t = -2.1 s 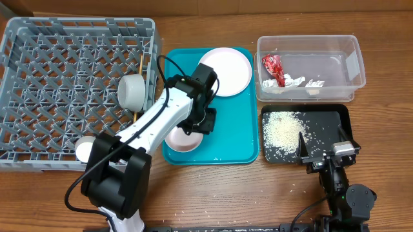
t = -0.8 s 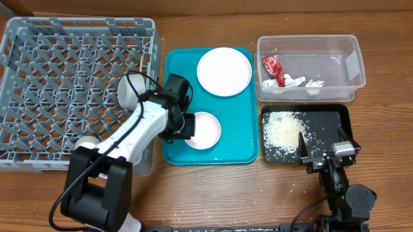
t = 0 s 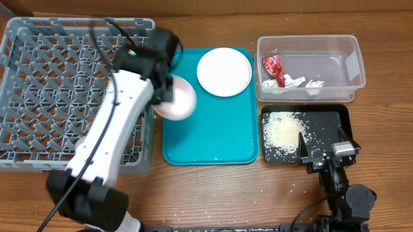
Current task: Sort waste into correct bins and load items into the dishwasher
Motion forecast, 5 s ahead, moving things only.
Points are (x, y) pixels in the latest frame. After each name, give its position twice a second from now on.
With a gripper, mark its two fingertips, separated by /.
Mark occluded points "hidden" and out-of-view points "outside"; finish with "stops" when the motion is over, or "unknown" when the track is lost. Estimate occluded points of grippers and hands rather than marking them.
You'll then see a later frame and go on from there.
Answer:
small pink bowl: (174, 98) (130, 85) (106, 85) (88, 85) (93, 87) (92, 90) (101, 99) (113, 108) (113, 108) (113, 108) hidden
pale pink plate: (224, 72) (224, 72) (224, 72) (224, 72) (224, 72) (224, 72) (224, 72) (224, 72) (223, 80) (201, 86) (115, 58)
robot's left gripper: (148, 97)/(148, 97) (69, 78)/(70, 78) (71, 84)/(71, 84) (76, 88)/(76, 88) (86, 85)/(86, 85) (80, 88)/(81, 88) (94, 91)/(100, 94) (153, 61)/(186, 62) (198, 92)/(211, 90) (183, 94)/(184, 94) (69, 63)/(69, 63)

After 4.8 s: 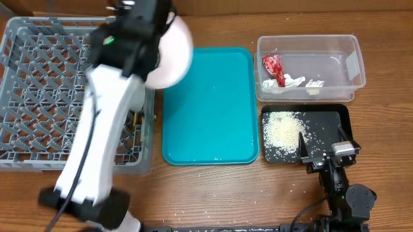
pale pink plate: (163, 52) (59, 65) (60, 72) (72, 95) stops
robot's left gripper: (128, 55)/(128, 55) (40, 70)/(41, 70) (46, 73)/(46, 73) (74, 61)/(101, 69) (182, 72)/(218, 80) (185, 97)/(223, 117) (131, 91)/(179, 105) (121, 115)/(161, 124) (131, 131)/(165, 139) (134, 134)/(167, 141) (134, 134)/(167, 141)

